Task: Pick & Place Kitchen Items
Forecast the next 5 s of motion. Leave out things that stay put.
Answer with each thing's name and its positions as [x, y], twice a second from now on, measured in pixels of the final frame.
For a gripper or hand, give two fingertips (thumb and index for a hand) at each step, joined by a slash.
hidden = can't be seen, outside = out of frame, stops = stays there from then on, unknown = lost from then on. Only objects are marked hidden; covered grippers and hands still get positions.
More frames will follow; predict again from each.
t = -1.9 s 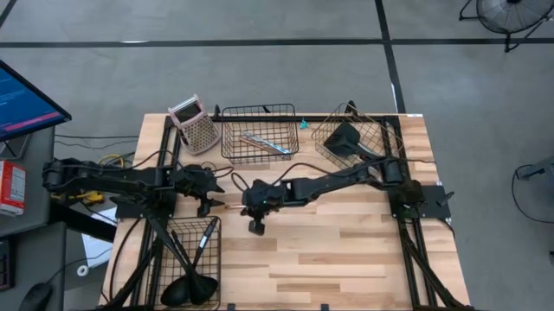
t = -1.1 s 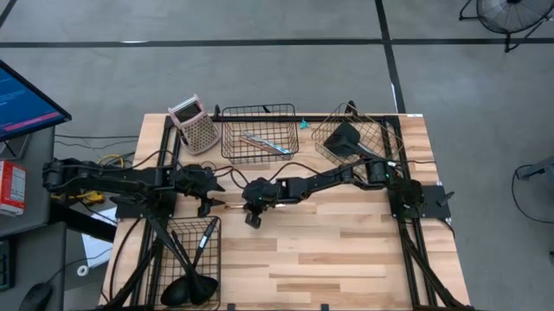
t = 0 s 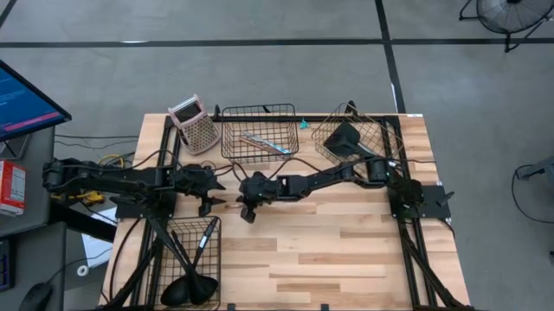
robot's left gripper: [226, 190]/[227, 201] [227, 190]/[227, 201] [226, 190]/[227, 201] [226, 183]/[228, 194] [227, 189]/[228, 199] [230, 188]/[231, 199] [231, 191]/[231, 203] [235, 194]/[234, 205] [237, 200]/[236, 206] [238, 200]/[238, 200] [238, 201]/[238, 201]
robot's right gripper: [237, 197]/[237, 197] [233, 207]/[233, 207] [235, 200]/[235, 200] [234, 200]/[234, 200] [233, 197]/[233, 197] [234, 203]/[234, 203] [232, 206]/[232, 206] [231, 206]/[231, 206] [238, 207]/[238, 207] [242, 206]/[242, 206] [261, 204]/[262, 202]

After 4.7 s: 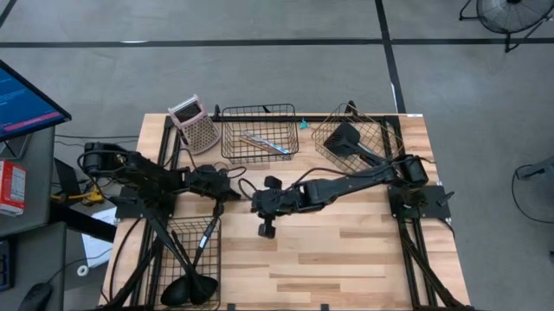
copper table knife: [255, 201] [256, 200] [256, 200] [256, 197] [257, 197] [257, 193] [257, 190] [260, 177] [261, 151] [258, 129] [259, 135]
robot's left gripper: [238, 200]/[238, 200] [238, 200]/[238, 201] [238, 200]/[238, 200] [238, 199]/[238, 199] [238, 196]/[238, 202] [239, 195]/[239, 195] [240, 192]/[240, 192] [248, 188]/[248, 188] [249, 156]/[249, 156] [244, 138]/[244, 138] [246, 142]/[246, 142]
robot's right gripper: [251, 208]/[251, 208] [259, 209]/[260, 202] [259, 203]/[260, 194] [263, 196]/[263, 195] [261, 197]/[261, 197] [260, 197]/[260, 195] [266, 190]/[268, 182] [277, 190]/[280, 182] [284, 198]/[287, 190] stops

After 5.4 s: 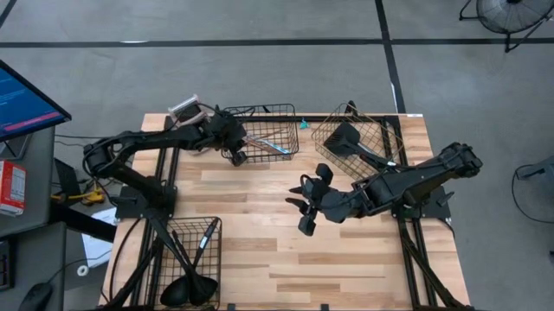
copper table knife: [258, 138] [254, 141] [248, 147] stops
robot's left gripper: [246, 144]/[246, 144] [245, 144]/[246, 144] [245, 143]/[247, 146] [238, 126]/[240, 130] [218, 122]/[219, 122] [217, 136]/[217, 136] [217, 155]/[217, 155] [221, 164]/[221, 164] stops
robot's right gripper: [287, 199]/[290, 191] [287, 199]/[290, 191] [287, 199]/[290, 191] [299, 180]/[301, 171] [356, 148]/[356, 147] [368, 155]/[368, 155] [357, 170]/[357, 170] [352, 176]/[352, 176] stops

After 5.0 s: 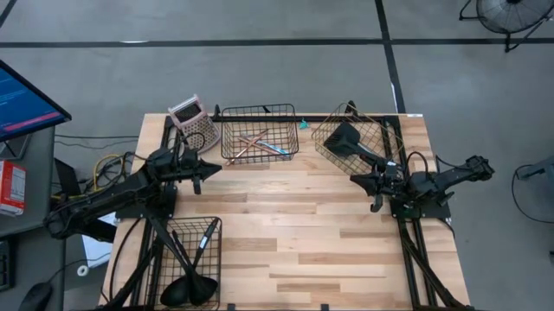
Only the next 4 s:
human hand: outside outside outside outside outside outside [4, 309]/[18, 299] [9, 309]/[25, 296] [12, 308]/[30, 294]

